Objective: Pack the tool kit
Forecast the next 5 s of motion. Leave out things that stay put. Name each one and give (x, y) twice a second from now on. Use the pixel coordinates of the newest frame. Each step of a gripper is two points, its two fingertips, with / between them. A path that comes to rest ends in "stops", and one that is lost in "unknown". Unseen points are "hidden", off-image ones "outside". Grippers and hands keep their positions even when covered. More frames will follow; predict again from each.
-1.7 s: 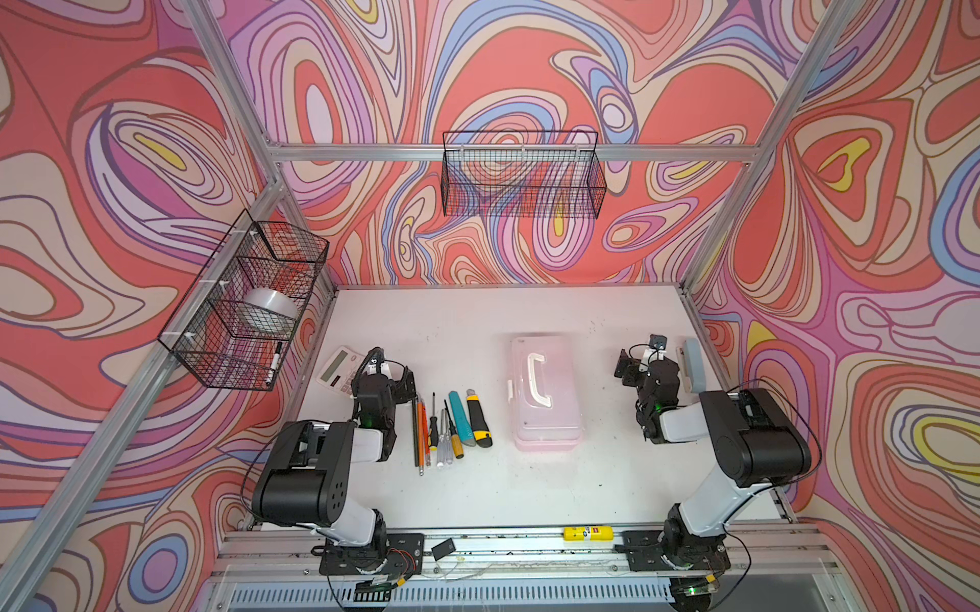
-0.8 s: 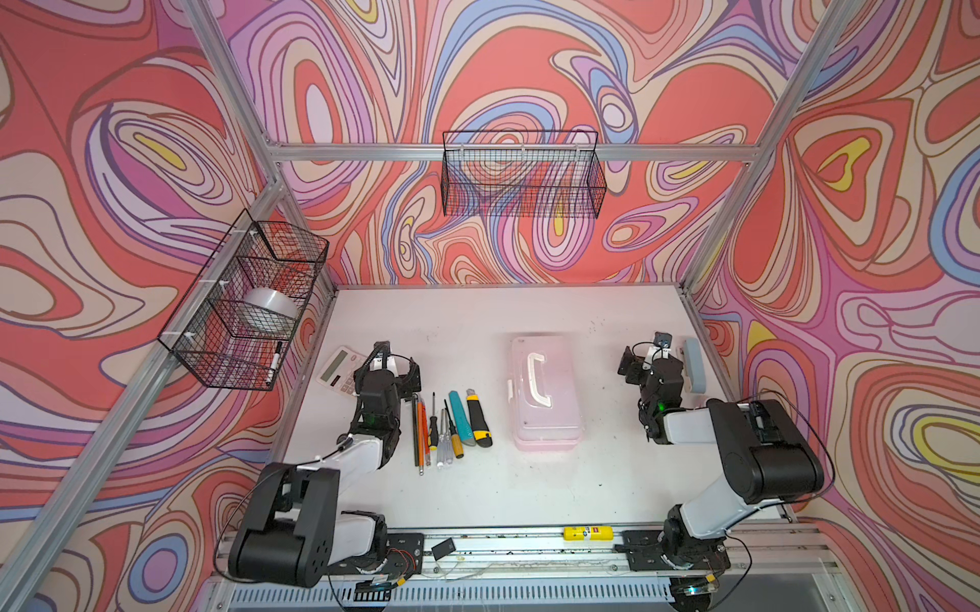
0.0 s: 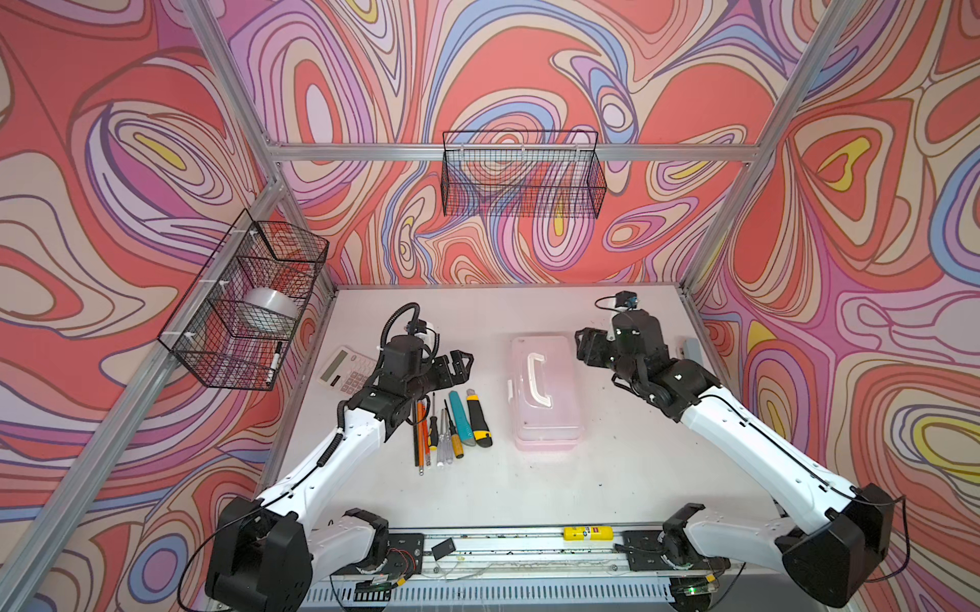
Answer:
robot's left gripper: (441, 365)/(471, 358) (455, 389)/(482, 381) (456, 390)/(483, 382) (460, 391)/(487, 384) (463, 392)/(490, 385) (463, 391)/(490, 384) (465, 391)/(491, 384) (476, 391)/(499, 384) (482, 392)/(503, 384) (493, 391)/(510, 381) (507, 387)/(520, 377)
robot's right gripper: (578, 334)/(605, 338) (541, 369)/(564, 370) (528, 375)/(546, 377) (520, 382)/(536, 383) (520, 380)/(530, 381) (532, 384)/(536, 385) (553, 372)/(556, 374) (546, 360)/(546, 363) stops

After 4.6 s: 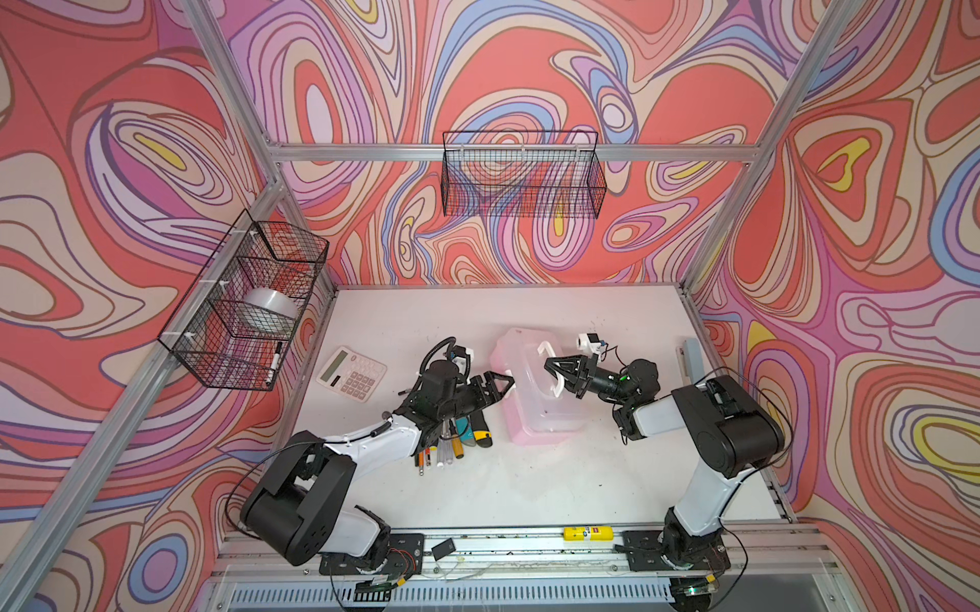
robot's left gripper: (496, 391)/(513, 382) (510, 383)/(521, 373) (512, 377)/(518, 366) (513, 368)/(517, 358) (520, 362)/(523, 352) (522, 357)/(527, 346) (510, 356)/(522, 348) (503, 366)/(519, 358) (505, 374)/(523, 366) (500, 382)/(519, 373) (515, 364)/(533, 355)

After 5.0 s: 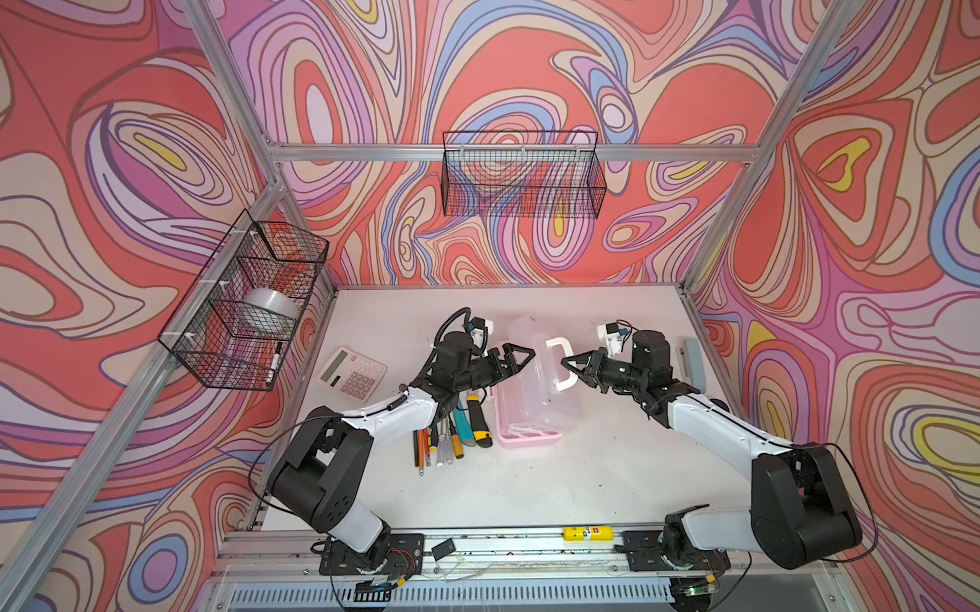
pink toolbox with clear lid: (537, 382) (541, 382) (551, 381) (558, 379) stops
robot's left gripper: (516, 364)/(534, 355) (538, 353)/(556, 344) (587, 341)/(606, 333) (559, 349)/(579, 340) (536, 371)/(556, 362) (512, 344)/(540, 339) (438, 390)/(472, 383) (412, 401)/(446, 391) (401, 409)/(428, 398) (406, 419)/(419, 413) (406, 417)/(417, 413)
robot's right gripper: (562, 361)/(562, 362) (571, 354)/(582, 365) (614, 349)/(632, 359) (615, 349)/(634, 359) (606, 352)/(623, 361) (602, 347)/(616, 353) (525, 370)/(539, 368) (504, 392)/(518, 389) (496, 400)/(510, 396) (495, 404)/(508, 401) (497, 407)/(510, 404)

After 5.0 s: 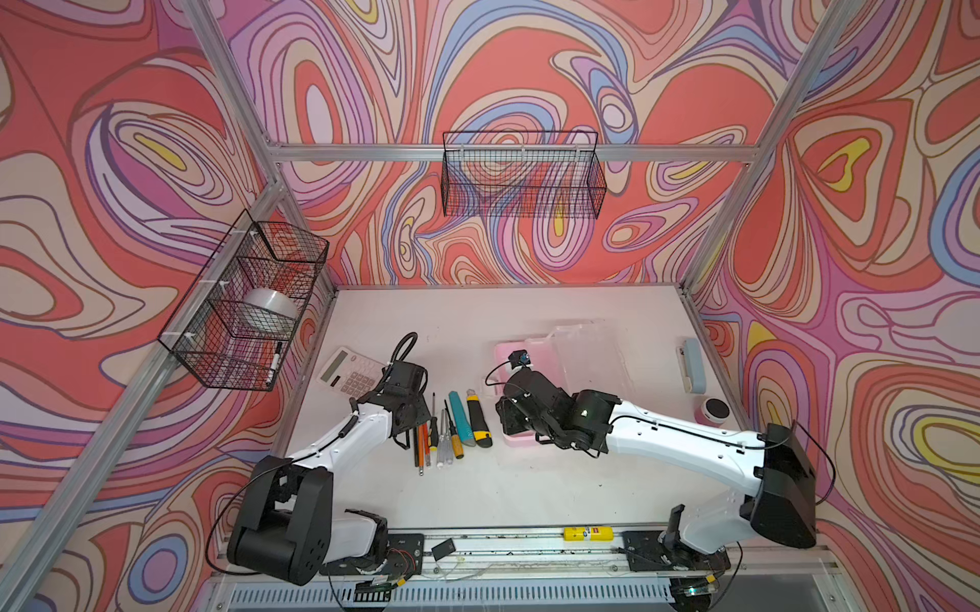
black hex key: (415, 433) (415, 433) (416, 433) (409, 429) (430, 418) (491, 406) (516, 404) (519, 405) (522, 405) (522, 405) hidden
robot's left gripper: (406, 417)/(417, 413) (409, 420)/(416, 417) (412, 419)/(414, 418) (409, 412)/(410, 412) (439, 383)/(441, 383) (509, 376)/(510, 375) (516, 381)/(518, 381) (517, 389)/(521, 388) (514, 388)/(526, 386) (483, 365)/(498, 362) (418, 408)/(432, 403)
robot's right gripper: (497, 407)/(510, 404) (496, 410)/(509, 407) (495, 412)/(508, 409) (494, 415)/(506, 412) (507, 388)/(520, 387) (525, 378)/(538, 378) (530, 381)/(542, 381) (527, 384)/(539, 385) (524, 386)/(536, 386) (505, 372)/(516, 370) (490, 415)/(500, 413)

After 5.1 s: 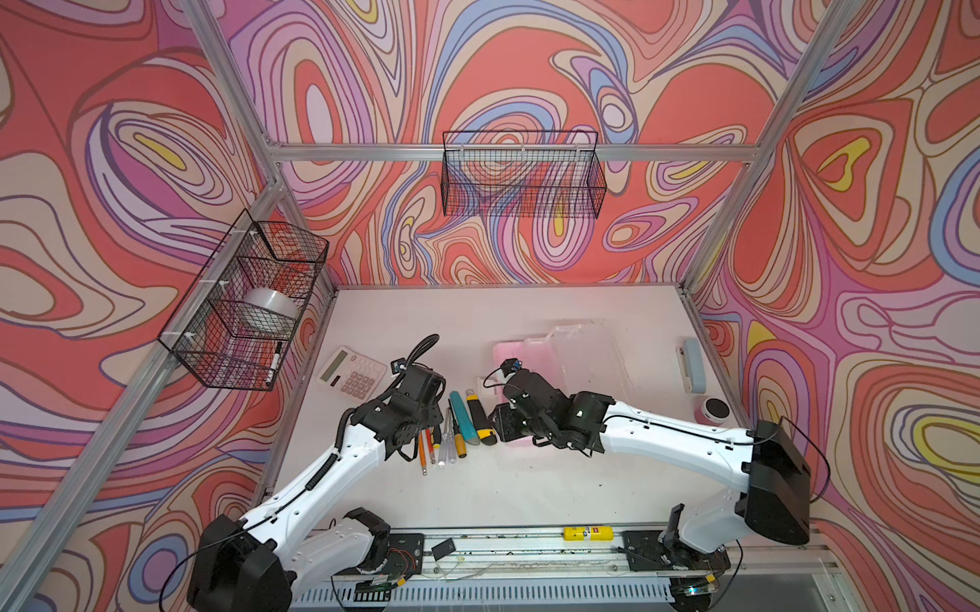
orange hex key: (420, 439) (420, 439) (420, 439) (420, 439) (420, 439) (429, 433) (461, 412) (502, 405) (521, 404) (511, 401) (511, 401)
robot's left gripper: (416, 411)/(430, 406) (416, 419)/(427, 415) (412, 424)/(421, 420) (414, 428)/(421, 425) (417, 427)/(420, 426) (416, 420)/(417, 420) (456, 382)/(458, 382) (516, 378)/(517, 378) (520, 384)/(522, 383) (520, 383)/(525, 381) (498, 367)/(506, 365)
robot's right gripper: (489, 419)/(499, 417) (489, 420)/(499, 419) (489, 418)/(499, 417) (488, 419)/(498, 418) (488, 419)/(498, 418) (484, 422)/(494, 420) (507, 385)/(517, 386) (532, 387)/(542, 388) stops

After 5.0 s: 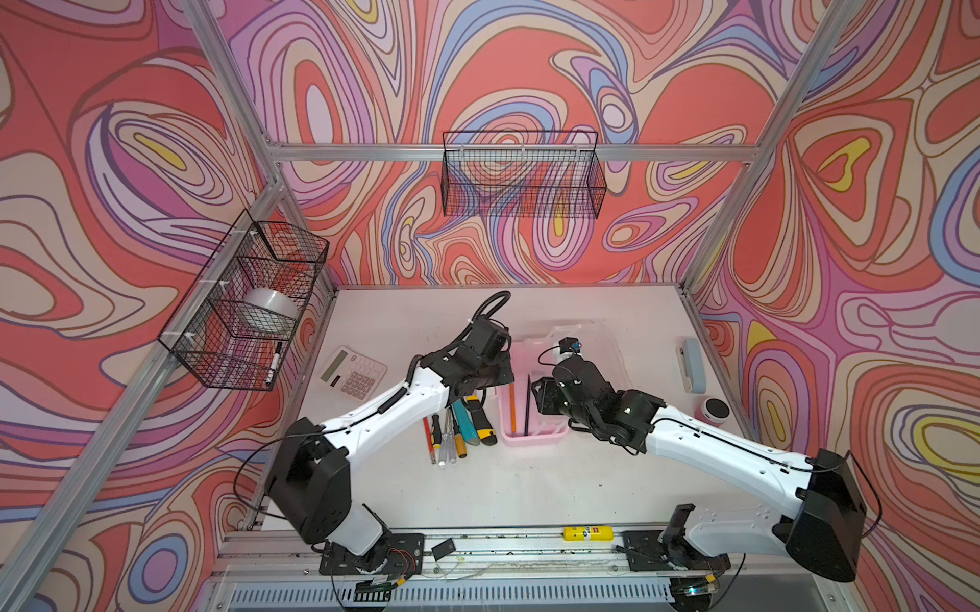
red hex key: (427, 431) (427, 431) (427, 431) (427, 431) (427, 431) (427, 431) (427, 431) (427, 428) (443, 410) (486, 390) (510, 401)
robot's left gripper: (501, 369)/(508, 367) (431, 396)/(439, 393) (417, 422)/(427, 418) (420, 421)/(429, 417) (422, 423)/(429, 420) (422, 422)/(429, 420) (424, 422)/(428, 421) (426, 422)/(427, 421) (428, 390)/(430, 389) (495, 372)/(497, 372) (515, 385)/(516, 385)
robot's right gripper: (532, 386)/(545, 386) (522, 391)/(535, 391) (516, 397)/(528, 397) (515, 396)/(527, 396) (516, 396)/(527, 396) (517, 395)/(529, 395) (518, 396)/(529, 396) (518, 396)/(530, 396) (520, 395)/(532, 395) (534, 382)/(546, 383) (540, 377)/(553, 378)

